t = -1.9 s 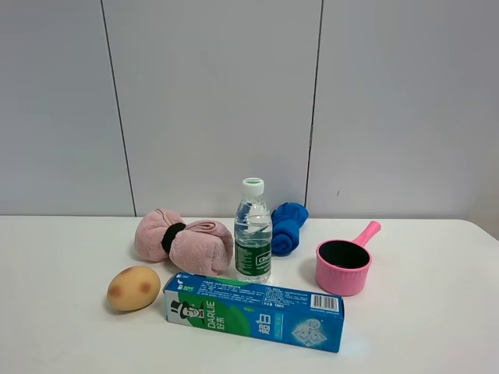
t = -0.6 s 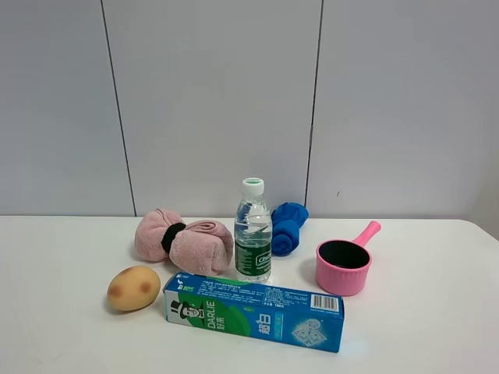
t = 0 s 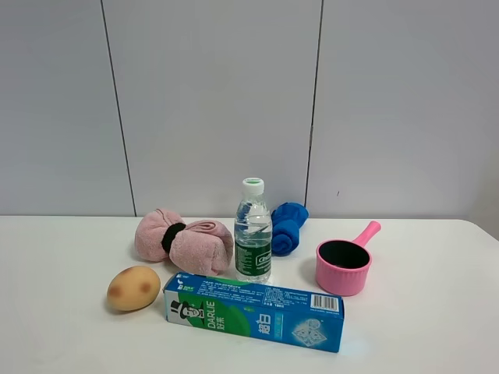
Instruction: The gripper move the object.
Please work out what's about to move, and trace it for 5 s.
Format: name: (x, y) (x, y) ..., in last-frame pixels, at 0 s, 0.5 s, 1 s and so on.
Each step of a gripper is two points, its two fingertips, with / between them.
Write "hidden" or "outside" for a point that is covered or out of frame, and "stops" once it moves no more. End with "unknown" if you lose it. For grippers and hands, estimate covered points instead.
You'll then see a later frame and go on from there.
black robot gripper: outside outside outside outside (14, 101)/(0, 103) (59, 91)/(11, 93) (158, 87)/(96, 87) (176, 101)/(126, 98) (221, 136)/(179, 133) (263, 160)/(216, 150) (261, 182)/(218, 176)

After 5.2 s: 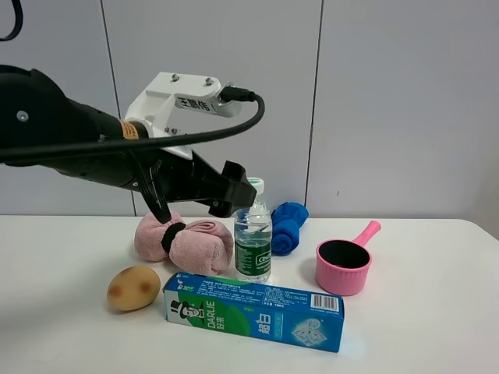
clear water bottle with green label: (253, 232) (253, 232) (253, 232) (253, 232) (255, 233) (259, 234) (262, 235) (261, 228) (258, 182) (209, 173) (162, 189)
black robot gripper: (254, 199)/(218, 199) (260, 220)/(226, 217) (267, 228)/(235, 221) (286, 227)/(250, 219) (291, 233)/(253, 222) (292, 240)/(254, 227) (293, 248)/(255, 232) (292, 239)/(255, 224) (292, 186)/(252, 177) (243, 175)/(201, 167) (193, 187)/(152, 181)

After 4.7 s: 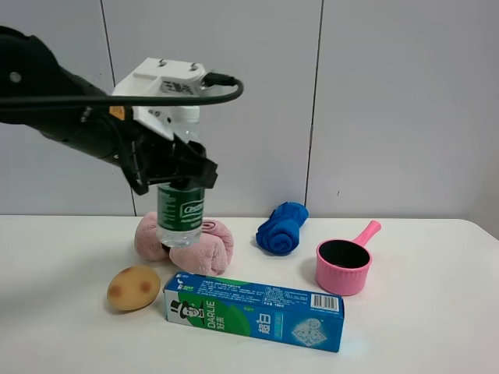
clear water bottle with green label: (182, 178) (146, 198) (110, 217) (98, 227) (101, 231) (106, 230) stops
black robot gripper: (214, 180)/(172, 172) (176, 193)/(137, 187) (138, 207)/(103, 202) (124, 216)/(90, 211) (127, 221)/(92, 215) (135, 221)/(96, 214) (137, 182)/(90, 178) (103, 72)/(58, 71) outside outside outside

